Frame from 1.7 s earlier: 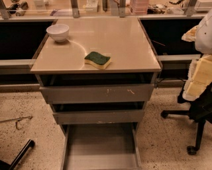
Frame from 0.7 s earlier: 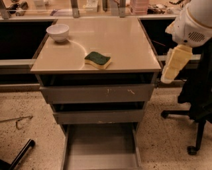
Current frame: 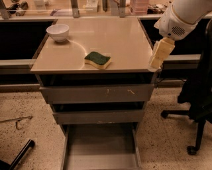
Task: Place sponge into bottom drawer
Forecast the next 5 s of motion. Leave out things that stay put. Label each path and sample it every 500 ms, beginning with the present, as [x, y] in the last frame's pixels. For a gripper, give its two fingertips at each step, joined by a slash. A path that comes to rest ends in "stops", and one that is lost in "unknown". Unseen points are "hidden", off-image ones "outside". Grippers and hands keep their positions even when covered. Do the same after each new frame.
robot gripper: [151, 70]/[154, 26] [139, 69]/[142, 27] [127, 68]/[130, 28] [116, 68]/[118, 29] [106, 71]/[106, 32] [99, 73]/[96, 35] [95, 73]/[94, 37] [91, 72]/[90, 39] [90, 71]/[90, 39] [90, 70]/[91, 40] [92, 71]/[93, 43]

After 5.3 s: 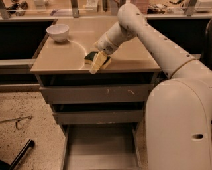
green and yellow sponge: [98, 60] [97, 60] [97, 60] [96, 60] [95, 60] [95, 61] [96, 66] [98, 75] [101, 80] [105, 88] [104, 101]
robot gripper: [92, 73]/[94, 45] [91, 72]/[92, 49] [90, 71]/[90, 50] [90, 70]/[90, 50] [88, 68]/[89, 49] [88, 69]/[89, 49] [88, 74]/[88, 55] [91, 82]/[92, 63] [93, 87]/[94, 68] [96, 96]/[96, 76] [96, 108]/[96, 89]

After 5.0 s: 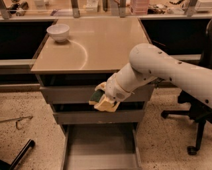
green and yellow sponge: [104, 101] [105, 106] [106, 119] [104, 126] [103, 127] [100, 132] [97, 136] [96, 138] [94, 143] [92, 147] [92, 148]
robot gripper: [96, 108]/[96, 89] [97, 113]/[96, 94] [99, 125]/[99, 107] [98, 132]/[97, 115] [97, 133]/[96, 117] [94, 137]/[95, 121] [92, 141]/[94, 126] [91, 142]/[92, 128] [89, 148]/[91, 133] [87, 151]/[90, 138] [87, 153]/[90, 139]

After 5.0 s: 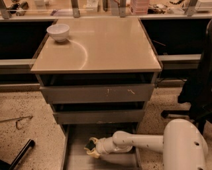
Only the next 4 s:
green and yellow sponge: [92, 148] [95, 151] [95, 152] [96, 153] [98, 155] [98, 154] [98, 154] [98, 156] [98, 157]
robot gripper: [87, 153]/[90, 139] [90, 156]/[93, 142] [90, 157]/[94, 143] [92, 158]/[95, 144] [93, 159]/[97, 146] [94, 158]/[98, 146] [94, 158]/[98, 146] [93, 162]/[98, 145] [92, 169]/[100, 143]

